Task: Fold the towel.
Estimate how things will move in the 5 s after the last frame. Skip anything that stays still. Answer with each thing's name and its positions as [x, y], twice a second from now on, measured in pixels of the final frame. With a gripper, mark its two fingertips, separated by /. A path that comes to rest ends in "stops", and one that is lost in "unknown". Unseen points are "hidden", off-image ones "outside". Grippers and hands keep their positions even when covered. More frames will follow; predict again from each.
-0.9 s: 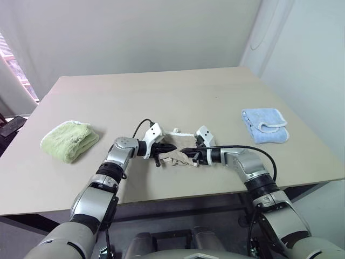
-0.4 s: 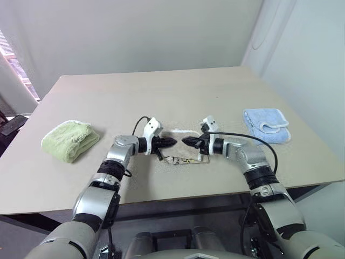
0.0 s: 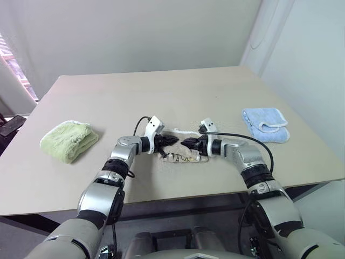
beige towel: [182, 146] [182, 145] [180, 145] [177, 145] [174, 144] [180, 121] [229, 86] [265, 89] [264, 105] [262, 109] [265, 110]
left gripper: [179, 139]/[177, 141] [157, 135]/[162, 145] [157, 144]/[161, 155] [157, 148]/[161, 161] [157, 149]/[161, 161] [154, 147]/[159, 159] [156, 149]/[160, 161] [158, 152]/[163, 163] stops
right gripper: [181, 142]/[183, 144] [199, 117]/[202, 119] [195, 134]/[203, 141] [187, 142]/[197, 151] [182, 145]/[189, 150] [189, 124]/[193, 127] [233, 90]/[236, 94] [264, 91]/[265, 95] [261, 110]/[262, 113] [259, 113]/[258, 122] [265, 111]/[260, 126]

